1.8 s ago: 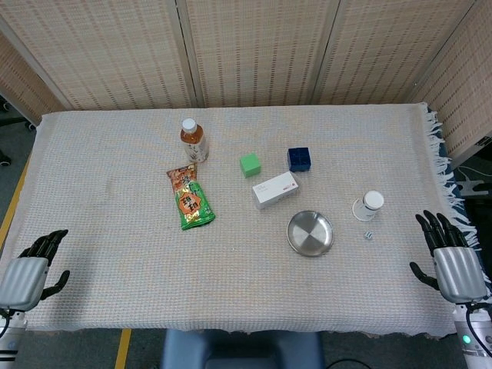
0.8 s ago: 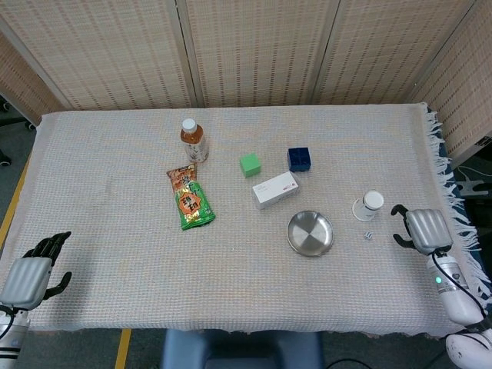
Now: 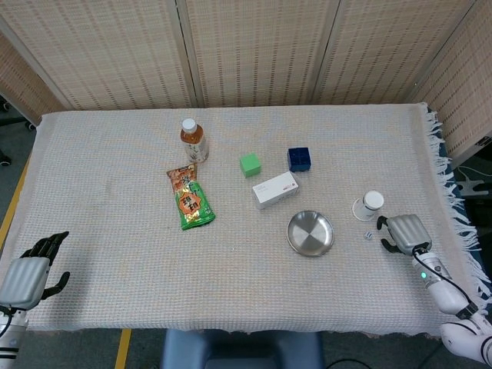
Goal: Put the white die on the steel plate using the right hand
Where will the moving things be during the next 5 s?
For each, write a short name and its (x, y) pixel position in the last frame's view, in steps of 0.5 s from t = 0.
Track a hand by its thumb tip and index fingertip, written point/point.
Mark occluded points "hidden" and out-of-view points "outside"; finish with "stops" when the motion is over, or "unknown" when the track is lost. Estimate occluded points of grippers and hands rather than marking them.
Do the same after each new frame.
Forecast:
white die: (368, 235) (368, 235) (368, 235) (368, 235) (366, 236) (363, 236) (336, 238) (314, 234) (308, 235) stops
right robot hand: (382, 240)/(379, 228) (376, 240)/(371, 229) (372, 241)/(367, 230) (369, 241)/(365, 231) (366, 241)/(363, 232) (363, 241)/(360, 233) (336, 243)/(332, 234) (316, 239)/(310, 229) (316, 234)/(307, 218) (340, 219)/(332, 188) (364, 211)/(359, 170)

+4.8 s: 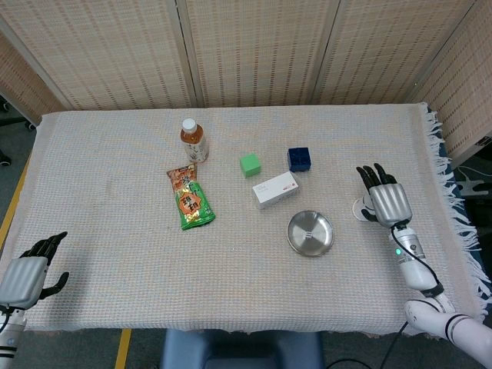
white paper cup: (368, 206) (368, 206) (368, 206) (366, 205) (351, 206) (307, 231) (305, 229) (304, 228) (302, 231) (309, 221) (305, 232)
right robot hand: (363, 211)/(357, 168) (366, 212)/(361, 174) (369, 214)/(364, 179) (368, 213)/(364, 189) (355, 214)/(351, 191) (313, 239)/(304, 214) (310, 237)/(300, 215) (308, 235)/(298, 215) (305, 240)/(296, 220) (315, 230)/(305, 210) (308, 242)/(299, 223)

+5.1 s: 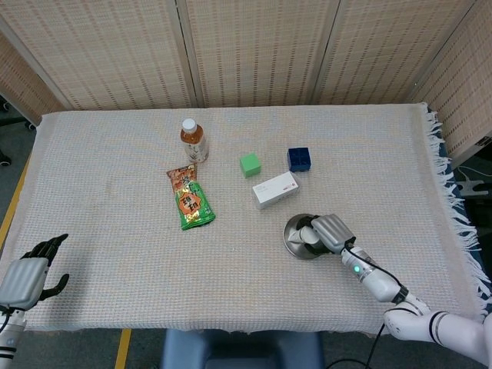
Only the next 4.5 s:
white paper cup: (304, 235) (308, 224) (303, 228) (298, 234) (296, 236) (302, 228) (325, 219) (357, 214) (357, 217) (354, 218)
right robot hand: (306, 245)/(298, 227) (311, 232)/(303, 214) (304, 236)/(298, 218) (299, 242)/(292, 224) (297, 245)/(289, 228) (302, 236)/(295, 219) (324, 227)/(319, 209) (355, 222)/(353, 204) (356, 228)/(351, 204) (357, 228)/(354, 189)

